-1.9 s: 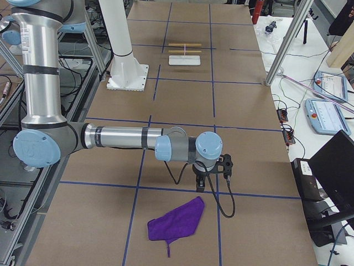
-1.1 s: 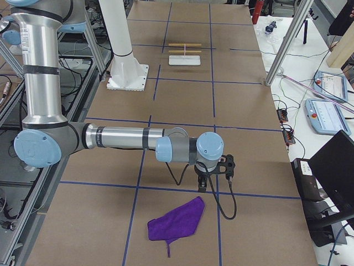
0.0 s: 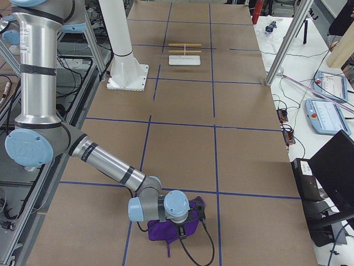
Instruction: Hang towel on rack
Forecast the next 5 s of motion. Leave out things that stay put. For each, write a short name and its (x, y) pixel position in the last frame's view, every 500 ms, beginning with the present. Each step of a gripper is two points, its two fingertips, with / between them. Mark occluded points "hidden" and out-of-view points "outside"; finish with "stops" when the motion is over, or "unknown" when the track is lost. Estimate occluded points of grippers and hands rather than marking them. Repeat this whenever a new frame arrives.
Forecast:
purple towel: (178, 222) (178, 221) (180, 220) (193, 199) (207, 178) (220, 156) (226, 107) (223, 82) (215, 68) (209, 57) (208, 55)
robot's left gripper: outside/(198, 1) outside/(198, 0) outside/(198, 0) outside/(198, 0) outside/(199, 0) outside outside/(213, 2) (220, 10)/(221, 11) (215, 26)/(219, 25) (209, 36)/(216, 33) (206, 41)/(213, 38)
robot's right gripper: (179, 212)/(183, 232) (174, 212)/(178, 231) (176, 214)/(179, 226) (182, 213)/(182, 214) (200, 191)/(201, 192) (227, 146)/(227, 147) (233, 96)/(233, 97) (223, 68)/(223, 69) (216, 55)/(216, 56) (211, 51)/(211, 52) (209, 48)/(209, 49)

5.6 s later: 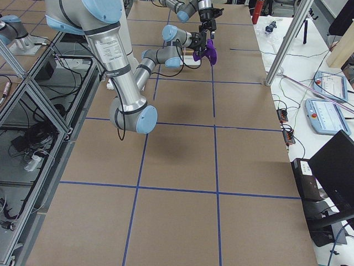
purple towel: (207, 53) (206, 52) (206, 52) (205, 53) (204, 54) (204, 51) (205, 47) (200, 47) (192, 49) (186, 50) (186, 50)
robot's left gripper: (205, 43)/(212, 40) (206, 44)/(212, 41) (208, 44)/(209, 43) (209, 43)/(209, 43) (210, 42)/(210, 42) (210, 39)/(210, 39) (208, 28)/(209, 28) (200, 26)/(200, 26) (194, 25)/(194, 25) (187, 21)/(187, 21) (190, 23)/(191, 23)
robot's right gripper: (209, 48)/(209, 48) (208, 47)/(208, 48) (208, 47)/(208, 48) (207, 46)/(207, 48) (202, 45)/(200, 59) (201, 58)/(200, 72) (209, 72)/(208, 85) (212, 99)/(215, 112) (211, 127)/(217, 141) (206, 139)/(212, 155) (202, 143)/(208, 160)

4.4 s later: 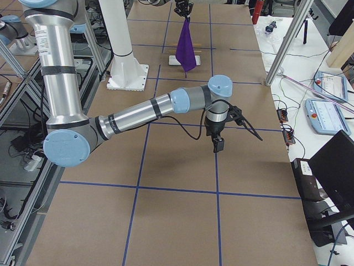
robot's left gripper: (188, 22)/(188, 22) (190, 22)/(190, 22) (194, 27)/(194, 27) (192, 28)/(197, 29) (190, 23)/(198, 27) (198, 11)/(203, 18) outside/(208, 5) outside outside outside/(199, 1) outside
robot's right gripper: (208, 137)/(214, 153) (202, 143)/(207, 160) (204, 142)/(210, 159) (204, 142)/(210, 158) (204, 143)/(210, 159) (204, 143)/(210, 160) (202, 148)/(207, 166) (194, 161)/(196, 179) (191, 167)/(192, 187) (193, 165)/(193, 185) (194, 161)/(195, 181)

